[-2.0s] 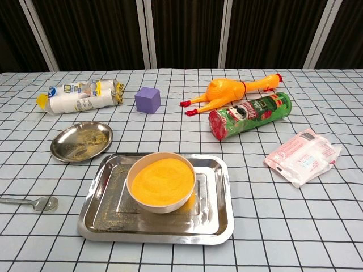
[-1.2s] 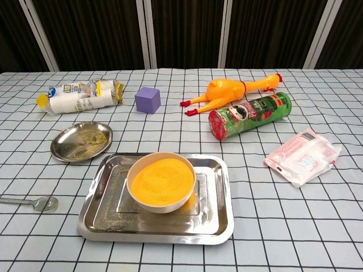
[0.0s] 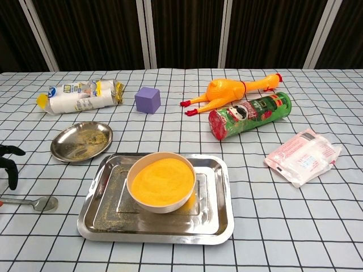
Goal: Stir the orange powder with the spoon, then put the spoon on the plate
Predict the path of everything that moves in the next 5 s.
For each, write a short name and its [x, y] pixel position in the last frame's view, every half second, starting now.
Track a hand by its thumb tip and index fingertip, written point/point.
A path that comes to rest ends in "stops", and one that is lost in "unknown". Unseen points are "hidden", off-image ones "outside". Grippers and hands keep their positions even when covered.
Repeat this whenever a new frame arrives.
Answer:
metal spoon: [28, 203] [28, 203] [28, 203] [28, 203] [34, 183] [70, 134] [136, 153] [142, 167] [143, 171] stops
five-fingered robot hand: [2, 203]/[12, 188] [12, 207]/[20, 196] [14, 207]/[19, 198] [14, 206]/[18, 198] [23, 186]/[27, 178] [58, 136]/[62, 128] [121, 152]/[124, 146] [129, 169]/[141, 144] [111, 141]/[115, 115] [97, 154]/[108, 133] [112, 164]/[120, 153]

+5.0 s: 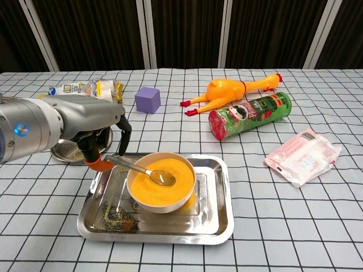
metal spoon: [143, 171] [143, 171] [143, 171] [143, 171] [143, 170] [144, 165] [144, 151] [143, 134] [150, 139] [138, 156] [147, 159]
five-fingered robot hand: [113, 165]/[121, 155] [120, 169]/[128, 158] [125, 169]/[130, 162] [125, 169]/[130, 163] [126, 168]/[130, 162] [127, 162]/[131, 157] [128, 143]/[132, 138] [133, 117]/[138, 112] [143, 118]/[149, 114] [133, 136]/[140, 133] [144, 140]/[151, 137]

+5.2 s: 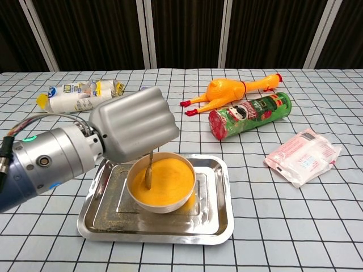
metal spoon: [150, 160] [160, 153] [144, 157] [151, 160] [156, 150] [159, 143] [164, 148] [156, 154] [151, 153] [164, 143] [169, 152]
five-fingered robot hand: [148, 142]/[155, 139] [155, 134]/[161, 131] [139, 136]/[146, 133] [146, 141]/[153, 138] [151, 130]/[158, 127] [152, 123]/[159, 120] [157, 130]/[164, 126] [147, 136]/[154, 133] [143, 135]/[150, 132] [157, 125]/[163, 122] [160, 135]/[167, 131]

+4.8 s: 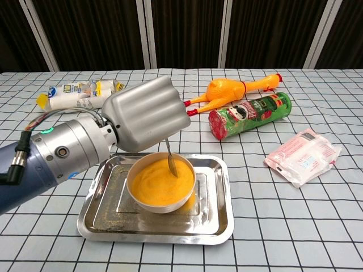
metal spoon: [168, 148] [170, 157] [157, 159] [149, 148] [142, 147] [138, 138] [90, 107] [60, 120] [65, 128] [60, 140] [56, 145]
five-fingered robot hand: [161, 130]/[168, 126] [159, 142]/[166, 138] [145, 144]/[152, 140] [139, 131]/[146, 127] [136, 129]/[142, 125] [130, 121]/[137, 117] [73, 97]/[77, 94] [45, 112]/[48, 109] [50, 121]/[53, 117] [46, 133]/[55, 119] outside

